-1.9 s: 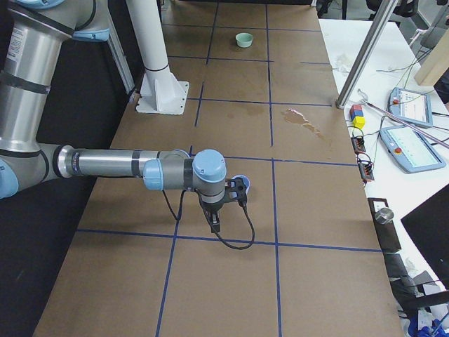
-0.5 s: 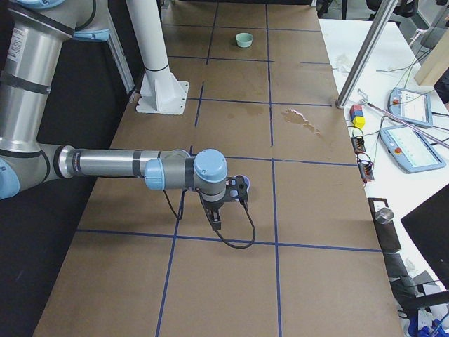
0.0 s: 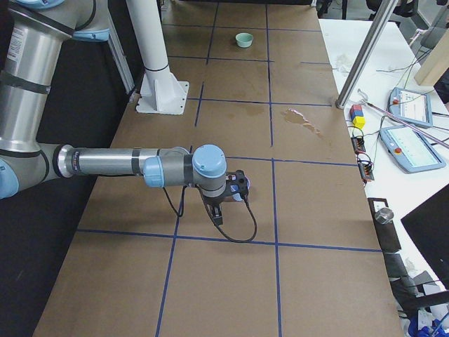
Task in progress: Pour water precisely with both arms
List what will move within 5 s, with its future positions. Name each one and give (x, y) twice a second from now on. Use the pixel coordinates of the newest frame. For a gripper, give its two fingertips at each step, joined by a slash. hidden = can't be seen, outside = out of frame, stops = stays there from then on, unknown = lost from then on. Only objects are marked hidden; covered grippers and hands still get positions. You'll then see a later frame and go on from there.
pale green bowl: (244, 40) (244, 40) (244, 40) (244, 40) (244, 40) (244, 40) (244, 40) (245, 41) (247, 42) (248, 54) (245, 71)
robot's left gripper: outside outside outside/(238, 1) (244, 6)/(243, 11) (244, 21)/(245, 26) (243, 28)/(244, 33) (243, 33)/(243, 36) (245, 36)/(245, 36) (249, 37)/(249, 37) (248, 49)/(248, 50) (242, 66)/(242, 66)

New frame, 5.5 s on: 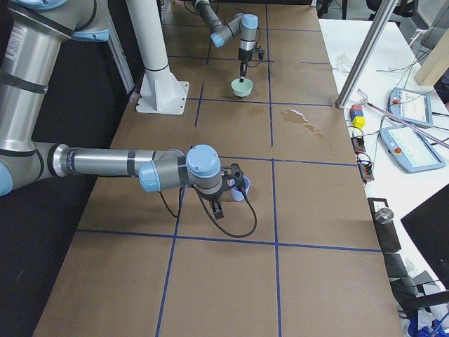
pale green bowl: (242, 87) (244, 95) stops
robot's left gripper: (243, 82)/(243, 82) (245, 89)/(245, 89) (245, 91)/(245, 91) (246, 87)/(246, 91) (252, 71)/(253, 76) (251, 56)/(253, 60) (251, 50)/(253, 54) (251, 47)/(254, 51) stops
robot's right gripper: (212, 190)/(219, 213) (211, 194)/(217, 216) (212, 194)/(218, 217) (213, 193)/(219, 216) (218, 186)/(223, 208) (221, 174)/(226, 195) (222, 171)/(226, 190) (223, 176)/(226, 194) (225, 180)/(227, 198) (226, 182)/(229, 199) (228, 183)/(231, 200)

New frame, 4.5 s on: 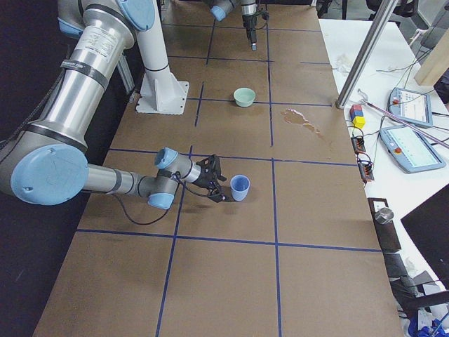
blue cup: (240, 187) (240, 187) (240, 187) (240, 187) (240, 187) (241, 186) (240, 187) (240, 187) (240, 187) (240, 187) (244, 177)
robot's right gripper: (226, 182)/(229, 199) (228, 183)/(231, 200) (233, 181)/(234, 198) (237, 180)/(238, 197) (239, 177)/(240, 194) (239, 180)/(240, 197) (239, 179)/(241, 196) (238, 181)/(241, 198) (240, 182)/(242, 198) (242, 180)/(244, 197) (244, 180)/(246, 195)

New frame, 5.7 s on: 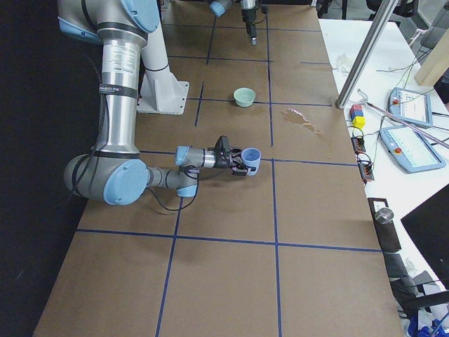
blue cup: (250, 161) (249, 139) (247, 118) (245, 101) (245, 98) (245, 97) (246, 96) (246, 95) (246, 95) (246, 93) (246, 92)
robot's right gripper: (253, 157)/(256, 169) (255, 124)/(259, 134) (249, 105)/(254, 113) (245, 99)/(250, 104) (245, 96)/(249, 98) (245, 98)/(250, 97) (246, 98)/(251, 95) stops

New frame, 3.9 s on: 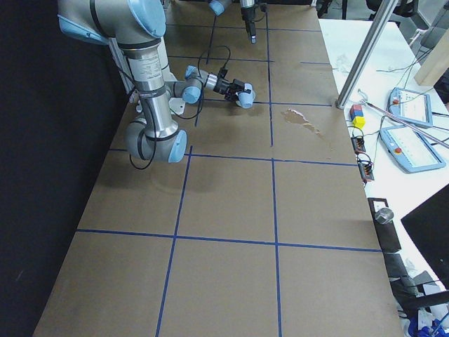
blue cup: (246, 95) (246, 94) (246, 92) (246, 90) (246, 89) (246, 87) (246, 101) (246, 118) (243, 145) (241, 167) (241, 178)
robot's left gripper: (252, 40)/(255, 43) (252, 40)/(255, 43) (252, 40)/(255, 43) (252, 40)/(254, 43) (251, 42)/(254, 45) (252, 43)/(254, 46) (252, 44)/(254, 48) (252, 45)/(255, 48) (251, 47)/(254, 51) stops
robot's right gripper: (246, 101)/(251, 93) (246, 102)/(251, 93) (246, 101)/(251, 93) (246, 93)/(251, 90) (246, 86)/(251, 88) (246, 85)/(250, 92) (248, 97)/(251, 106) (248, 115)/(250, 126) (244, 138)/(246, 152) (242, 166)/(244, 182) (243, 178)/(244, 193)

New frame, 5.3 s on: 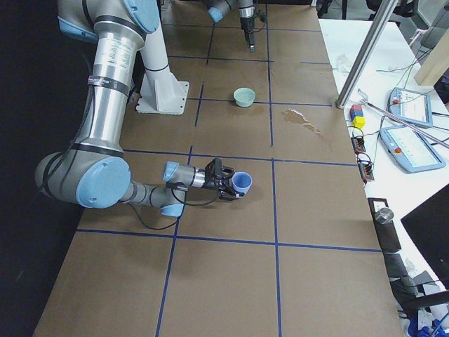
robot's left gripper: (251, 48)/(253, 52) (251, 47)/(253, 51) (251, 47)/(253, 51) (251, 47)/(253, 51) (251, 47)/(253, 51) (251, 47)/(253, 51) (250, 47)/(253, 51) (248, 53)/(251, 57) (244, 61)/(247, 67) (241, 72)/(244, 79) (242, 81)/(245, 89)
robot's right gripper: (243, 179)/(244, 195) (243, 182)/(244, 197) (243, 182)/(244, 197) (242, 181)/(243, 199) (241, 181)/(242, 199) (235, 181)/(237, 200) (227, 180)/(230, 199) (219, 176)/(222, 196) (221, 179)/(224, 199) (230, 178)/(234, 200) (235, 180)/(240, 201)

